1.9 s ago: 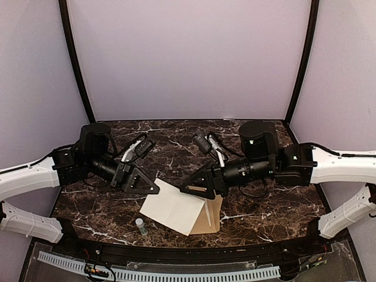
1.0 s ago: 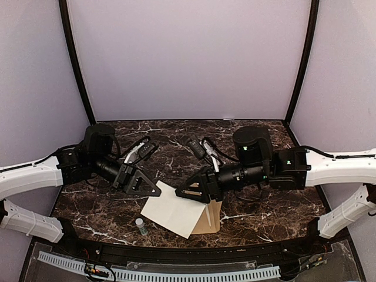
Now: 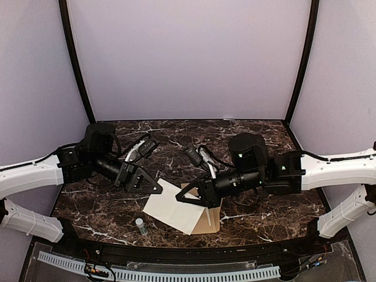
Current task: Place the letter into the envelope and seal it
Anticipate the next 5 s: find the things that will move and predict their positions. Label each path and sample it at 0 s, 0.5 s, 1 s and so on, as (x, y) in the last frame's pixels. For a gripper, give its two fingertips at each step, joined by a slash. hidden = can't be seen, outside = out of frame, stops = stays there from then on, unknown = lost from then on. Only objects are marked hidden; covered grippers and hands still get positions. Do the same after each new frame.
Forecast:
white paper letter: (175, 206) (178, 204) (178, 206) (177, 206) (175, 206) (176, 204) (180, 191) (178, 187) (177, 186) (176, 185) (182, 188)
robot's left gripper: (161, 191)/(161, 191) (162, 186)/(160, 189) (162, 181)/(161, 184) (164, 182)/(162, 183) (165, 181)/(163, 182) (164, 182)/(164, 182) (163, 170)/(163, 170) (158, 166)/(158, 166) (157, 165)/(157, 165) (155, 164)/(155, 164) (158, 169)/(156, 168)
robot's right gripper: (177, 198)/(178, 197) (180, 197)/(180, 197) (181, 199)/(181, 199) (178, 198)/(178, 198) (178, 198)/(178, 198) (178, 197)/(179, 196) (198, 183)/(203, 179) (203, 182)/(207, 180) (190, 178)/(193, 177) (192, 175)/(193, 174) (200, 176)/(200, 176)

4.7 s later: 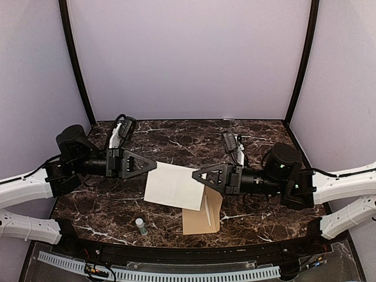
white paper letter: (176, 186) (188, 191) (194, 206) (195, 220) (194, 224) (194, 224) (192, 197) (184, 167) (181, 159) (180, 159) (183, 165)
robot's left gripper: (156, 165)/(156, 165) (156, 166)/(157, 166) (155, 164)/(159, 168) (185, 203)/(187, 209) (192, 211)/(192, 214) (194, 215)/(194, 215) (187, 190)/(187, 190) (174, 152)/(174, 152) (169, 149)/(169, 149) (168, 150)/(168, 150) (173, 158)/(172, 161)
robot's right gripper: (194, 174)/(194, 174) (205, 176)/(205, 176) (207, 194)/(207, 194) (203, 204)/(203, 204) (204, 208)/(204, 208) (203, 209)/(203, 209) (210, 190)/(215, 181) (203, 178)/(207, 175) (193, 164)/(196, 164) (190, 157)/(191, 157) (192, 159)/(192, 159)

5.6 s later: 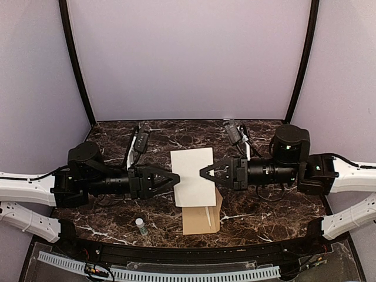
white paper letter: (193, 177) (194, 180) (195, 180) (195, 175) (195, 175) (196, 178) (209, 173) (215, 187) (218, 191) (219, 194) (219, 196)
robot's left gripper: (178, 175)/(179, 179) (183, 181)/(184, 182) (188, 182)/(188, 182) (186, 175)/(186, 175) (187, 177)/(187, 177) (188, 181)/(188, 181) (180, 180)/(188, 180) (180, 193)/(193, 192) (175, 203)/(186, 201) (177, 211)/(187, 210) (179, 213)/(188, 212)
robot's right gripper: (201, 172)/(201, 172) (201, 175)/(201, 175) (201, 177)/(205, 175) (201, 177)/(206, 176) (200, 173)/(204, 172) (202, 170)/(202, 170) (214, 164)/(214, 164) (217, 180)/(218, 180) (222, 184)/(222, 184) (221, 187)/(221, 187) (222, 189)/(222, 189)

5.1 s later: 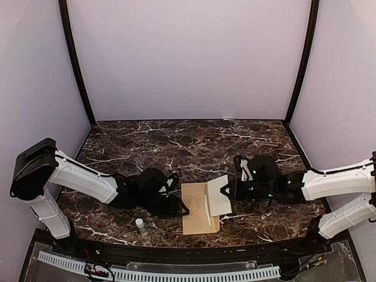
white paper letter: (219, 196) (218, 199) (217, 202) (217, 206) (217, 206) (217, 208) (212, 210) (211, 211) (209, 211) stops
robot's left gripper: (180, 213)/(188, 212) (180, 214)/(188, 213) (180, 215)/(188, 214) (181, 217)/(188, 216) (183, 217)/(189, 216) (184, 217)/(190, 217) (185, 217)/(191, 216) (185, 218)/(190, 217) (180, 208)/(187, 207) (177, 210)/(185, 209) (175, 214)/(182, 213)
robot's right gripper: (222, 189)/(222, 189) (221, 192)/(221, 192) (221, 195)/(221, 195) (224, 199)/(224, 199) (223, 201)/(223, 201) (222, 203)/(222, 203) (216, 206)/(216, 206) (211, 205)/(212, 205) (212, 197)/(219, 197) (213, 203)/(220, 202) (212, 202)/(219, 202)

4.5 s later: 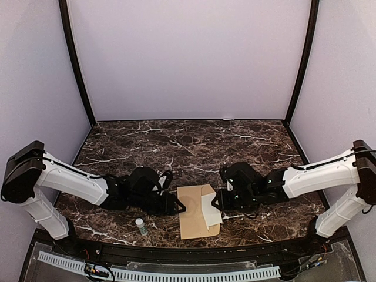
white paper letter: (207, 211) (207, 211) (207, 211) (207, 211) (206, 212) (203, 212) (201, 213) (201, 212) stops
robot's left gripper: (177, 211)/(185, 209) (175, 214)/(182, 213) (176, 215)/(183, 213) (178, 215)/(183, 214) (179, 215)/(184, 214) (180, 216)/(185, 215) (179, 214)/(184, 213) (175, 217)/(181, 216) (178, 220)/(184, 219) stops
robot's right gripper: (213, 203)/(219, 203) (212, 202)/(219, 202) (214, 205)/(221, 204) (215, 207)/(220, 206) (212, 207)/(216, 207) (207, 210)/(211, 209) (204, 208)/(211, 208) (203, 214)/(212, 213) (205, 218)/(215, 217) (205, 220)/(215, 219) (202, 221)/(212, 220)

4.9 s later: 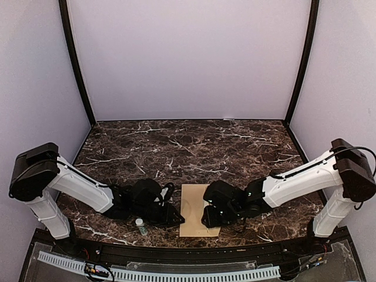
robot's left gripper: (180, 222)/(184, 221) (182, 222)/(185, 222) (180, 221)/(187, 219) (176, 210)/(184, 208) (178, 208)/(185, 207) (182, 209)/(187, 208) (183, 209)/(187, 208) (176, 198)/(185, 196) (128, 158)/(142, 154) (99, 153)/(115, 152) (95, 154)/(112, 154)
robot's right gripper: (203, 221)/(212, 220) (198, 221)/(208, 220) (197, 219)/(209, 218) (201, 209)/(215, 208) (204, 204)/(215, 203) (200, 205)/(209, 205) (199, 205)/(208, 204) (198, 196)/(211, 195) (185, 196)/(202, 190) (142, 222)/(161, 213) (130, 226)/(146, 218)

